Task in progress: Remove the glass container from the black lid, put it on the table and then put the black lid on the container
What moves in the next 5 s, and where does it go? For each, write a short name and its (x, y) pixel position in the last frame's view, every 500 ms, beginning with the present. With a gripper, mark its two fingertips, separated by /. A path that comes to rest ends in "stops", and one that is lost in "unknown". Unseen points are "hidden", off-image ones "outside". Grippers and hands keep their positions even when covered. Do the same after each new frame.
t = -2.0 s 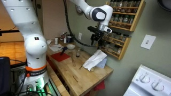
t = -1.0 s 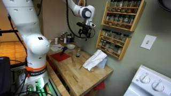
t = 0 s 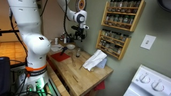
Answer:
gripper: (82, 42)/(77, 40) (80, 45)/(76, 42) (80, 47)/(76, 44) (80, 49)/(76, 47) (80, 52)/(76, 49) (81, 53)/(77, 50) (80, 53)/(78, 51) (80, 53)/(78, 51) (82, 48)/(79, 47) (81, 50)/(79, 49) (81, 51)/(79, 50)

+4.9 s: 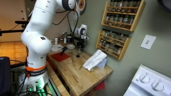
round black lid: (78, 56) (78, 56) (78, 56) (78, 56) (78, 56) (78, 56) (78, 56) (78, 56) (78, 56) (79, 54) (80, 51)
gripper: (81, 51)/(79, 49) (81, 51)/(79, 50) (83, 50)/(79, 48) (84, 50)/(80, 47) (82, 53)/(77, 51) (80, 55)/(75, 53) (80, 56)/(75, 54) (81, 57)/(76, 55) (80, 57)/(77, 56) (80, 57)/(77, 56) (82, 55)/(79, 53)

